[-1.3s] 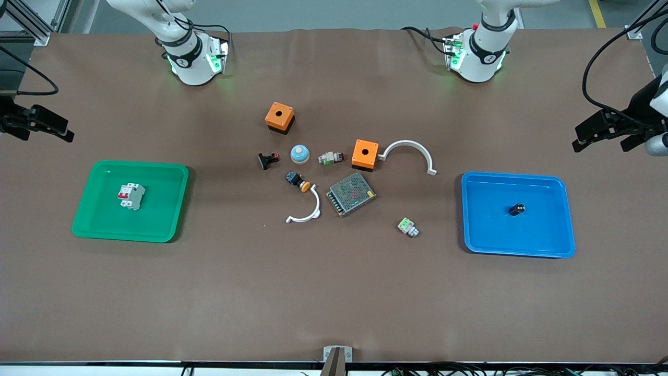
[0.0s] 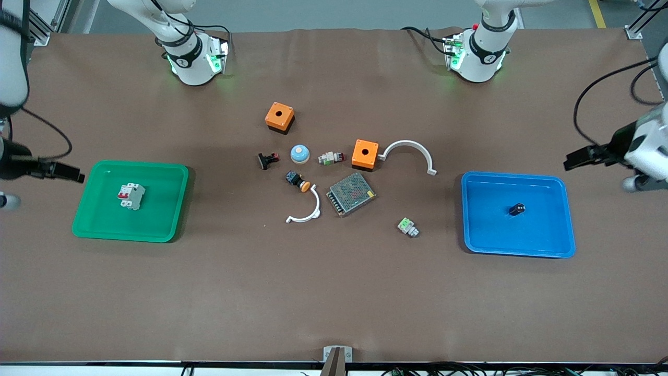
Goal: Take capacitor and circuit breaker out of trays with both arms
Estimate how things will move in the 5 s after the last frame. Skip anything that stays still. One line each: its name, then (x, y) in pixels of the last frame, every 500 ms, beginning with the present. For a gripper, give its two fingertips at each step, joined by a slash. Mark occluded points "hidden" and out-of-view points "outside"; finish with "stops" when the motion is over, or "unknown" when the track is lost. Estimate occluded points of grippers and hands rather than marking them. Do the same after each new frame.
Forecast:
white and red circuit breaker: (132, 196) (132, 196) (132, 196) (132, 196) (132, 196) (140, 196) (222, 197) (257, 199) (268, 200) stops
small black capacitor: (517, 209) (517, 209) (517, 209) (517, 209) (517, 209) (517, 207) (516, 197) (445, 176) (408, 174) (400, 176) (402, 178)
robot's left gripper: (566, 168)/(602, 164) (531, 197)/(562, 194) (512, 214)/(540, 211) (506, 211)/(533, 208) (507, 208)/(527, 206) (512, 208)/(522, 207) (511, 198)/(522, 196) (445, 178)/(456, 176) (404, 176)/(414, 174) (401, 178)/(411, 176) (399, 180)/(408, 177)
robot's right gripper: (46, 176)/(82, 180) (68, 197)/(97, 202) (104, 199)/(130, 201) (116, 198)/(140, 200) (127, 199)/(138, 200) (133, 200)/(145, 201) (217, 199)/(229, 200) (254, 199)/(266, 201) (263, 202)/(274, 203) (258, 205)/(279, 208) (218, 213)/(248, 216)

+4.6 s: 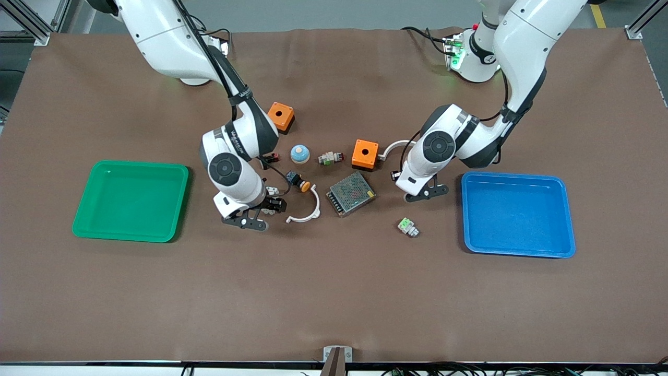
robot's left gripper: (401, 178)/(410, 176) (399, 180)/(408, 178) (395, 182)/(412, 178) (415, 178)/(445, 173) (470, 158)/(505, 153) (501, 163)/(538, 158) (545, 155)/(584, 153) (560, 150)/(600, 147) (577, 143)/(620, 140) (584, 132)/(629, 129) (579, 134)/(623, 131)
robot's right gripper: (255, 205)/(279, 209) (209, 214)/(239, 216) (133, 204)/(166, 204) (87, 192)/(121, 192) (54, 184)/(90, 185) (53, 179)/(89, 181) (49, 175)/(87, 177) (57, 162)/(94, 162) (55, 149)/(93, 149) (50, 139)/(88, 138) (49, 136)/(88, 136)

